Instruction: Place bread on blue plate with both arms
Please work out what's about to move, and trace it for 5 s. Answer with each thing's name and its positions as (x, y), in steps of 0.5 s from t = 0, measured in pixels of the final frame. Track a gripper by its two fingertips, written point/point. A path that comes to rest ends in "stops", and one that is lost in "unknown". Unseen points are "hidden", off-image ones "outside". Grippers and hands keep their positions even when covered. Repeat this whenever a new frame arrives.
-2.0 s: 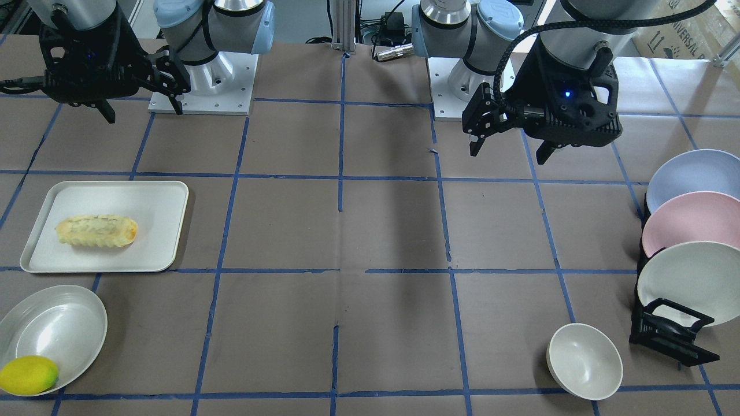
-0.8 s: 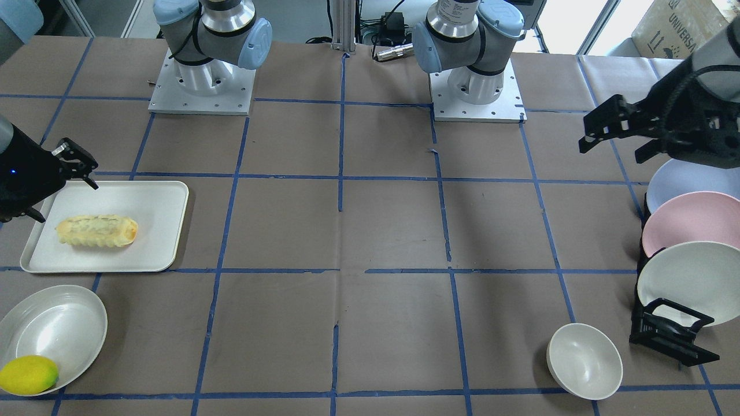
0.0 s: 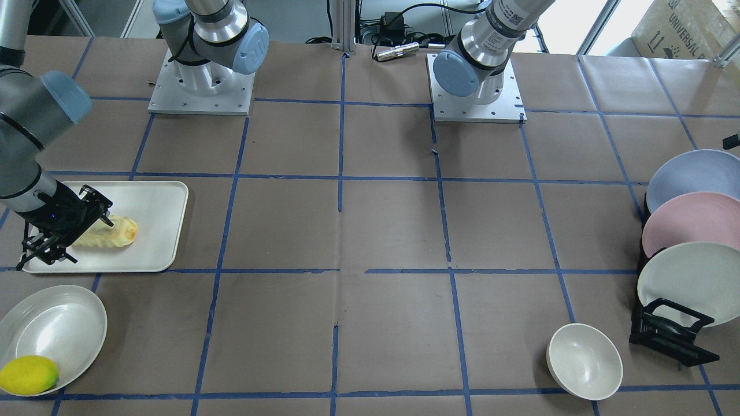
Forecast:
long yellow bread: (97, 231) (100, 230) (99, 233) (88, 234) (75, 236) (54, 230) (33, 224) (51, 208) (66, 197) (80, 187) (92, 179)
robot's left gripper: outside/(728, 148) outside outside outside outside/(732, 207) outside/(730, 205) (739, 212)/(729, 203) (733, 212)/(724, 203) (727, 209)/(722, 205) (727, 206)/(724, 203) (731, 201)/(729, 199)
robot's right gripper: (111, 226)/(77, 259) (120, 220)/(90, 253) (121, 220)/(93, 249) (111, 233)/(104, 240) (91, 235)/(87, 238) (58, 229)/(54, 233) (46, 219)/(41, 223) (68, 205)/(63, 209) (97, 184)/(92, 188) (110, 178)/(105, 181) (113, 176)/(108, 180)

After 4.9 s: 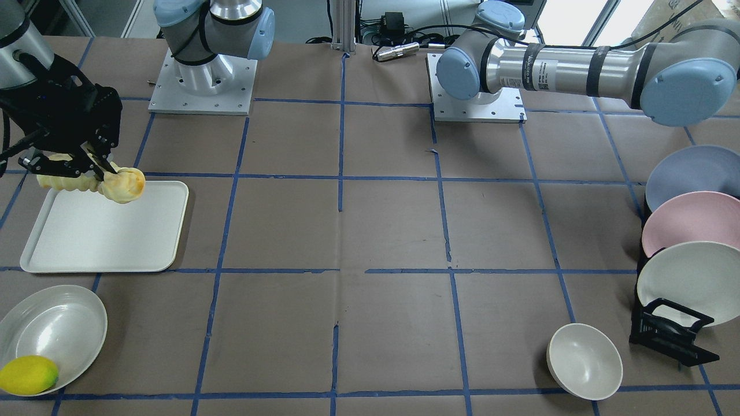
long yellow bread: (91, 179) (93, 179) (95, 179) (106, 175) (123, 167) (134, 163) (135, 165) (129, 167) (120, 170) (115, 171) (112, 171)
blue plate: (697, 186) (710, 171) (724, 156) (732, 140) (737, 125) (739, 119) (739, 126) (720, 127) (693, 125) (640, 141) (557, 174)
robot's left gripper: (730, 202)/(728, 199) (734, 198)/(733, 198) outside outside outside outside outside outside (734, 154)/(733, 153) (698, 164)/(697, 163) (608, 204)/(606, 203)
robot's right gripper: (112, 176)/(108, 180) (114, 176)/(110, 180) (117, 176)/(112, 179) (117, 175)/(113, 179) (142, 166)/(137, 170) (156, 160)/(152, 163) (155, 163)/(150, 166) (153, 165)/(148, 169) (143, 167)/(138, 171) (132, 168)/(127, 172) (132, 168)/(127, 172)

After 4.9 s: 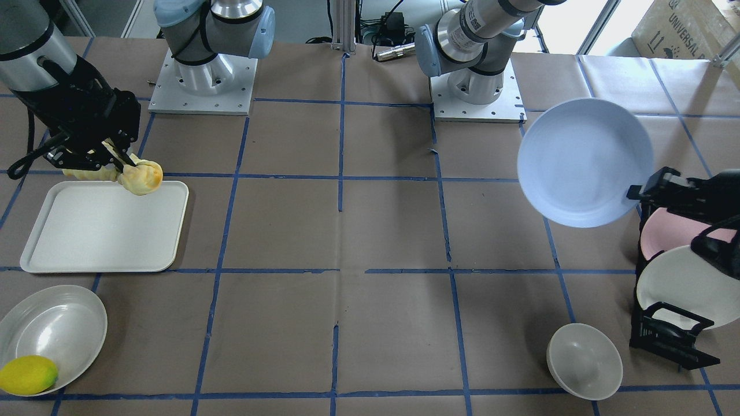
long yellow bread: (112, 171) (112, 171) (111, 172) (108, 174) (120, 172) (147, 182) (183, 198) (236, 223) (294, 250) (333, 271) (334, 280)
blue plate: (585, 163) (464, 211) (375, 254) (342, 285) (342, 277) stops
robot's left gripper: (633, 192)/(631, 191) (510, 238)/(507, 237) (415, 270)/(413, 270) (392, 290)/(390, 289) (391, 278)/(389, 278) (392, 275)/(385, 274) (425, 273)/(387, 272) (474, 266)/(430, 267) (534, 238)/(486, 241) (549, 226)/(497, 228) (523, 224)/(468, 222)
robot's right gripper: (132, 168)/(127, 171) (132, 168)/(128, 172) (130, 168)/(126, 172) (127, 170)/(123, 174) (128, 168)/(123, 171) (171, 171)/(167, 175) (193, 189)/(189, 193) (285, 234)/(281, 238) (349, 268)/(346, 272) (349, 266)/(346, 270) (352, 268)/(340, 283)

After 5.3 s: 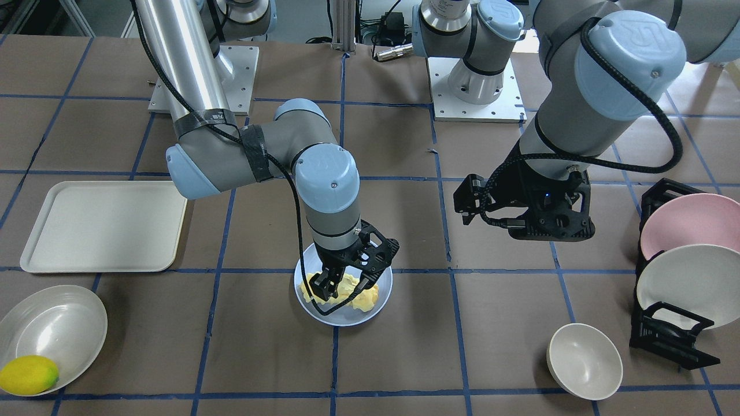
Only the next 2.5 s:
robot's right gripper: (356, 263)/(336, 291) (322, 258)/(291, 296) (216, 214)/(169, 251) (137, 156)/(79, 189) (156, 128)/(100, 161) (188, 124)/(134, 156)

